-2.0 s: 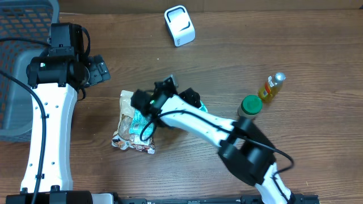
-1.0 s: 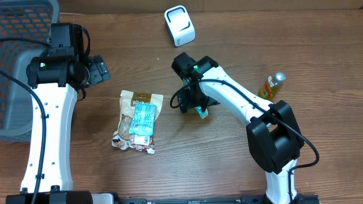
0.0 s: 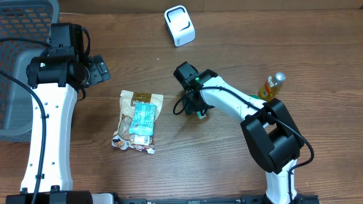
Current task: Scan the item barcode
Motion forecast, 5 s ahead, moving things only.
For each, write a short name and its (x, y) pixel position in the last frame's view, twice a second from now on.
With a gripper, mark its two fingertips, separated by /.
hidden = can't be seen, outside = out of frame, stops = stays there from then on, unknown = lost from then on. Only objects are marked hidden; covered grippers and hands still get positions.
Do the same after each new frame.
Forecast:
robot's right gripper: (191, 108)/(204, 104) (193, 104)/(198, 103) (182, 104)/(207, 97) (200, 81)/(226, 83) (207, 84)/(233, 87) stops

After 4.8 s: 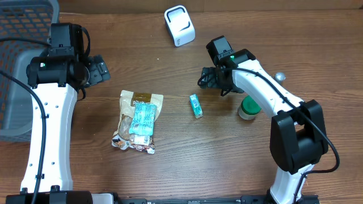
small teal tissue pack: (196, 106) (196, 106) (196, 106) (196, 106) (193, 107) (186, 106) (186, 106) (185, 106) (179, 99) stops
robot's right gripper: (207, 84)/(233, 87) (206, 84)/(232, 87) (216, 96)/(217, 96) (206, 109)/(207, 109) (200, 114)/(202, 115) (185, 119)/(189, 119) (193, 118)/(195, 118) (194, 114)/(194, 114) (186, 104)/(191, 105) (185, 101)/(190, 103) (180, 103)/(185, 105)

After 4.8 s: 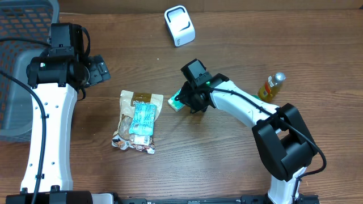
small teal tissue pack: (179, 99) (179, 99) (179, 99) (197, 99) (197, 97) (197, 97) (197, 98) (197, 98) (196, 99) (195, 100) (192, 103)
robot's right gripper: (183, 100)/(188, 103) (181, 103)/(185, 105) (184, 103)/(185, 103) (202, 101)/(207, 103) (201, 99)/(205, 100) (200, 97)/(206, 99) (202, 97)/(207, 99) (202, 99)/(206, 100) (204, 100)/(204, 100) (202, 102)/(202, 102) (196, 102)/(196, 102)

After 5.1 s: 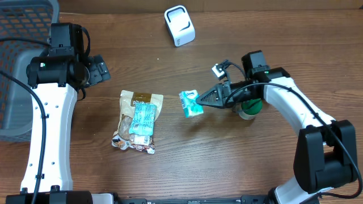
small teal tissue pack: (191, 104) (203, 105) (204, 110) (204, 110) (203, 113) (203, 115) (202, 115) (200, 110) (207, 108) (200, 97) (206, 93)
robot's right gripper: (197, 102)/(197, 102) (210, 105)/(210, 105) (212, 108)/(212, 108) (212, 108)/(212, 108) (212, 108)/(212, 108) (210, 113)/(210, 113) (210, 114)/(210, 114) (207, 107)/(207, 107) (213, 105)/(213, 105) (207, 74)/(207, 74) (212, 67)/(222, 66)

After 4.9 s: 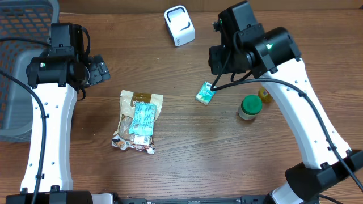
small teal tissue pack: (206, 93) (206, 93) (206, 93) (206, 93) (205, 93) (205, 94) (202, 87) (203, 91) (199, 99) (195, 97) (198, 61)
robot's right gripper: (213, 63)/(222, 62) (206, 84)/(218, 87) (208, 90)/(218, 95) (210, 89)/(218, 95) (208, 94)/(214, 99) (210, 96)/(210, 96) (206, 82)/(206, 82) (208, 91)/(208, 91) (206, 100)/(206, 100) (202, 100)/(202, 100) (206, 61)/(206, 61)

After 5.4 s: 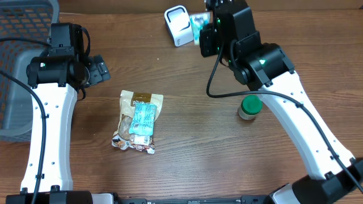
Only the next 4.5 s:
small teal tissue pack: (201, 28) hidden (180, 16) (180, 16) (181, 15) (185, 15) hidden (223, 81) (240, 105) (244, 109)
jar with green lid: (250, 108) (250, 108) (250, 108) (250, 108) (250, 108) (250, 108) (250, 108) (250, 108) (256, 110) (264, 113)
robot's right gripper: (207, 28)/(207, 28) (193, 19)/(193, 19) (186, 18)/(186, 18) (181, 19)/(181, 19) (182, 13)/(182, 13) (187, 18)/(187, 18) (205, 12)/(205, 12) (229, 76)/(229, 76) (246, 102)/(246, 102) (248, 106)/(249, 106)

